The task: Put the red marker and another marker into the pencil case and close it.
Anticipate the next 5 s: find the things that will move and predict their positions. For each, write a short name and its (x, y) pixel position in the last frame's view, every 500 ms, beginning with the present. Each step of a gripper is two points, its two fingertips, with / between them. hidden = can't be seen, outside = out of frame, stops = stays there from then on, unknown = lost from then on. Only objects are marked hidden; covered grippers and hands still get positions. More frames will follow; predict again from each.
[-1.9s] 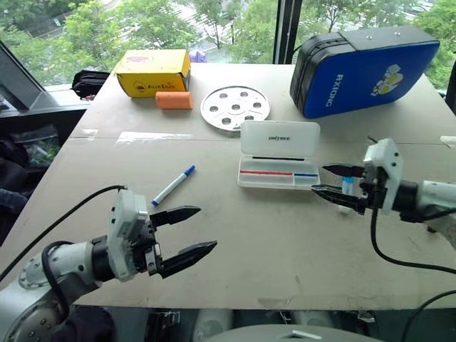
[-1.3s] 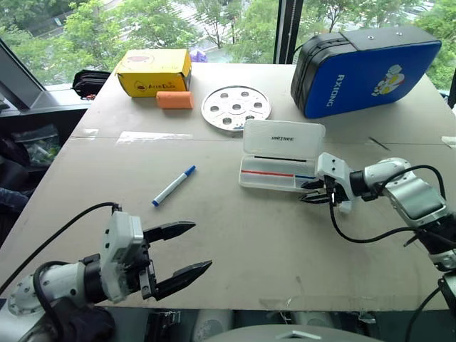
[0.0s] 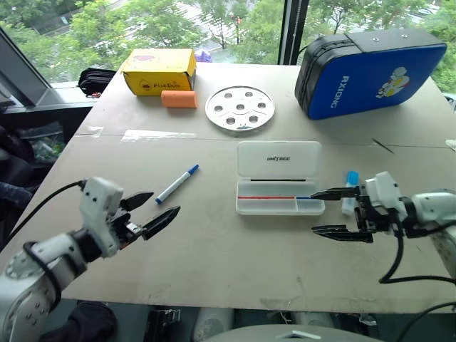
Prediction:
translucent white pencil case: (280, 178) (280, 178) (280, 178) (280, 176) (279, 171) (279, 171) (278, 170) (279, 171) (275, 170) (278, 171) (276, 177)
white marker with dark blue cap: (176, 185) (175, 181) (223, 174) (261, 177) (271, 177) (274, 179) (272, 179) (273, 179) (269, 178) (273, 178) (270, 184)
highlighter with light blue cap: (351, 193) (351, 193) (351, 193) (351, 193) (351, 193) (350, 193) (347, 191) (346, 191) (324, 175) (254, 175) (257, 194)
left gripper: (154, 193)/(180, 207) (166, 183)/(176, 188) (214, 174)/(220, 181) (246, 176)/(251, 189) (249, 178)/(252, 198) (241, 186)/(246, 209) (237, 189)/(244, 214) (231, 191)/(240, 219) (214, 199)/(224, 227) (193, 212)/(202, 244) (193, 211)/(202, 244)
right gripper: (310, 197)/(311, 229) (322, 191)/(313, 226) (342, 197)/(328, 231) (370, 205)/(350, 233) (396, 209)/(369, 229) (396, 205)/(367, 216) (365, 194)/(341, 198) (351, 190)/(337, 194) (330, 176)/(322, 183) (259, 170)/(257, 182) (262, 187)/(260, 202)

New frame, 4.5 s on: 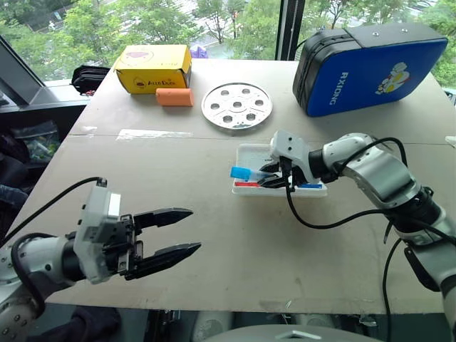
translucent white pencil case: (278, 171) (276, 177) (276, 179) (273, 184) (281, 185) (272, 184) stops
white marker with dark blue cap: (273, 178) (270, 184) (269, 187) (267, 191) (276, 192) (267, 191) stops
highlighter with light blue cap: (254, 175) (257, 194) (257, 202) (259, 214) (266, 214) (259, 214) (259, 214) (259, 214) (258, 214) stops
small red and black eraser: hidden hidden (436, 225) (436, 225) hidden (431, 223) (389, 216) (336, 206) (306, 204) (302, 206) (298, 207)
left gripper: (193, 212)/(202, 244) (193, 211)/(202, 244) (193, 218)/(199, 251) (190, 218)/(197, 252) (199, 229)/(202, 267) (239, 221)/(235, 260) (233, 223)/(230, 262) (222, 226)/(221, 264) (215, 228)/(216, 267) (210, 227)/(214, 264) (205, 226)/(211, 261)
right gripper: (259, 170)/(257, 182) (262, 187)/(260, 202) (261, 194)/(260, 209) (260, 196)/(262, 227) (311, 172)/(302, 205) (432, 214)/(409, 217) (390, 210)/(378, 212) (334, 201)/(331, 209) (302, 190)/(303, 198) (297, 165)/(297, 171) (292, 140)/(291, 144)

